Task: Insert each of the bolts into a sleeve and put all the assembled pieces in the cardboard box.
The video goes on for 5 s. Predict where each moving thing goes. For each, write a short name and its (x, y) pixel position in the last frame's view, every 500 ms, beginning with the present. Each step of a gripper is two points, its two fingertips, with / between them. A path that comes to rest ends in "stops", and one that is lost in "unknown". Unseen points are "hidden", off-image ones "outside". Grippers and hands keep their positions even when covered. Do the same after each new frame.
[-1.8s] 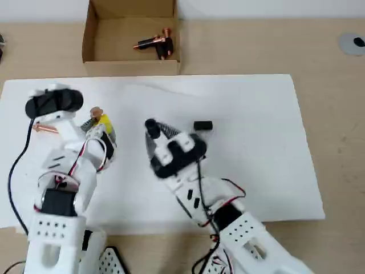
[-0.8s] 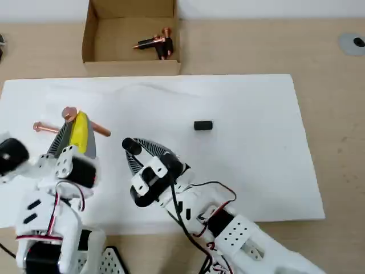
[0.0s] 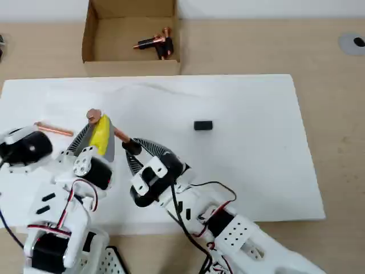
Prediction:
copper bolt: (111, 128) (112, 128) (118, 135) (123, 138) (133, 143) (137, 143) (141, 143) (150, 124) hidden hidden hidden
black sleeve: (132, 147) (132, 147) (133, 145) (135, 144) (136, 144) (139, 144) (142, 143) (150, 125) hidden hidden hidden
left gripper: (92, 122)/(104, 115) (93, 122)/(105, 114) (101, 130)/(114, 124) (107, 134)/(120, 128) (116, 140)/(129, 135) (107, 143)/(121, 140) (98, 147)/(113, 145) (71, 145)/(85, 139) (64, 146)/(76, 137) (66, 148)/(77, 139) (67, 150)/(79, 141)
right gripper: (127, 151)/(136, 139) (127, 151)/(136, 139) (128, 150)/(137, 137) (129, 149)/(139, 136) (130, 149)/(139, 136) (132, 148)/(142, 134) (134, 146)/(144, 133) (140, 106)/(151, 95) (136, 66)/(146, 59) (137, 50)/(148, 44) (144, 51)/(155, 46)

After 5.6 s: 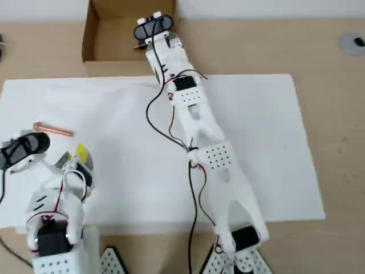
left gripper: (68, 151)/(80, 143) (68, 150)/(79, 141) (68, 146)/(77, 137) (59, 134)/(66, 125) (34, 127)/(41, 117) (20, 136)/(25, 122) (22, 135)/(22, 119) (23, 133)/(21, 115) (24, 131)/(22, 110) stops
right gripper: (152, 52)/(163, 47) (155, 53)/(177, 42) (167, 53)/(190, 45) (198, 74)/(218, 66) (202, 109)/(216, 94) (203, 130)/(213, 108) (202, 134)/(210, 112) (200, 138)/(208, 115) (197, 133)/(206, 112) (197, 125)/(206, 107) (199, 125)/(207, 107)

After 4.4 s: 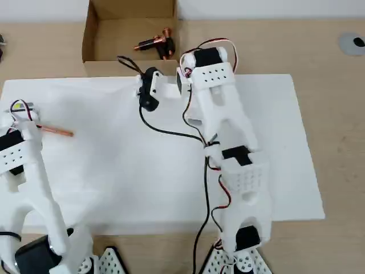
right gripper: (196, 125)/(205, 107) (198, 125)/(206, 107) (200, 124)/(208, 107) (202, 124)/(209, 108) (201, 124)/(207, 108) (199, 124)/(204, 109) (200, 123)/(206, 110) (203, 123)/(208, 111) (202, 121)/(207, 110) (200, 119)/(205, 108) (200, 115)/(204, 104)

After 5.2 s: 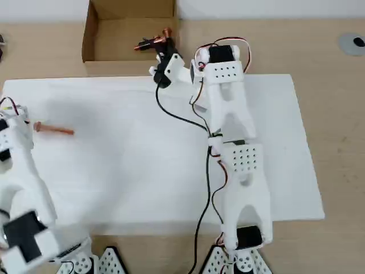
copper bolt: (54, 129) (54, 129) (54, 129) (55, 127) (55, 126) (56, 125) (56, 122) (55, 120) (56, 120) (56, 121) (54, 124)
left gripper: (17, 136)/(21, 114) (39, 136)/(43, 115) (42, 137)/(45, 118) (39, 133)/(48, 118) (35, 130)/(47, 119) (32, 131)/(45, 123) (33, 127)/(45, 118) (36, 123)/(48, 111) (40, 123)/(53, 111) (42, 124)/(53, 115) (42, 123)/(50, 119)

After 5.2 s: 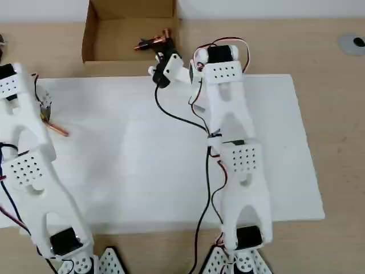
copper bolt: (52, 126) (43, 115) (31, 108) (27, 113) (28, 116) (31, 118) (46, 116) (83, 114) (102, 109) (112, 103) (118, 101)
black sleeve: hidden hidden (172, 70) hidden hidden hidden hidden hidden hidden (165, 122) (165, 124)
left gripper: (42, 123)/(48, 120) (32, 111)/(39, 108) (18, 100)/(25, 97) (14, 107)/(21, 104) (14, 111)/(22, 107) (15, 114)/(25, 106) (29, 113)/(39, 103) (67, 108)/(78, 99) (85, 103)/(96, 94) (95, 98)/(107, 89) (100, 96)/(112, 86)
right gripper: (199, 112)/(204, 102) (192, 101)/(197, 91) (168, 73)/(175, 63) (158, 61)/(167, 51) (152, 54)/(161, 44) (158, 87)/(168, 78) (162, 118)/(172, 109) (162, 124)/(172, 116) (161, 126)/(172, 117) (161, 127)/(171, 119) (160, 129)/(171, 120)

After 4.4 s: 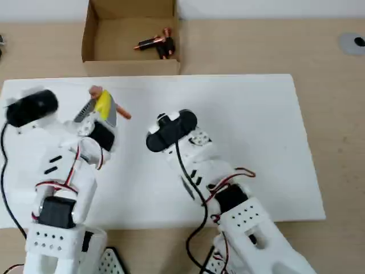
copper bolt: (111, 104) (117, 102) (122, 100) (129, 100) (138, 102) (143, 103) (146, 103) (148, 103) (149, 103) (148, 103) (144, 104)
left gripper: (94, 99)/(106, 90) (99, 96)/(111, 87) (104, 94)/(116, 84) (111, 93)/(124, 84) (120, 93)/(132, 85) (126, 93)/(139, 85) (129, 92)/(141, 85) (131, 92)/(144, 85) (132, 90)/(145, 84) (131, 90)/(143, 84) (128, 94)/(142, 87)

